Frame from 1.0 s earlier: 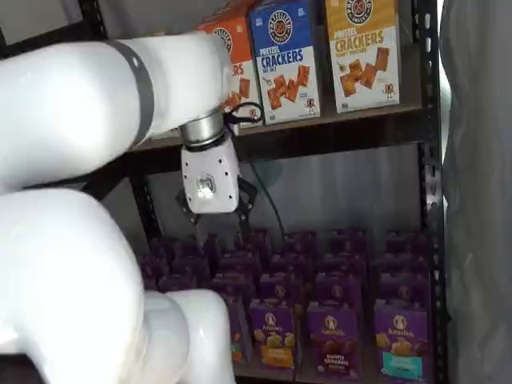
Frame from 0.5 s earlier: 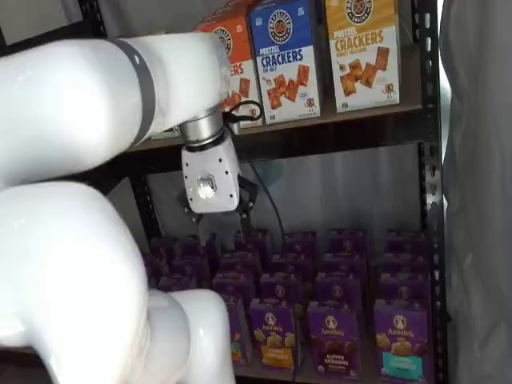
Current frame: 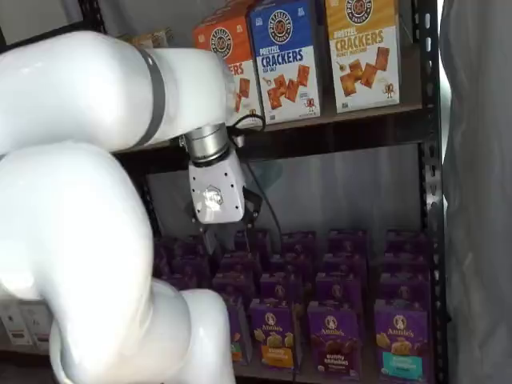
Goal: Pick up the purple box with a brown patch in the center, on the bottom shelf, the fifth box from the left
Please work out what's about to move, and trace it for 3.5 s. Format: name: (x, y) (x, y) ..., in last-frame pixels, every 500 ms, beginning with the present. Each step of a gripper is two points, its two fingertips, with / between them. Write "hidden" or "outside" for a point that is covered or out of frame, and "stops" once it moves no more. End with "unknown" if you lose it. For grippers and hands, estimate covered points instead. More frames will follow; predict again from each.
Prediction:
gripper: (214, 246)/(252, 244) (222, 262)/(258, 261) (239, 277)/(273, 276) (254, 291)/(287, 291) (268, 305)/(301, 305) (281, 313)/(312, 312) (288, 310)/(319, 309) (295, 307)/(325, 305)

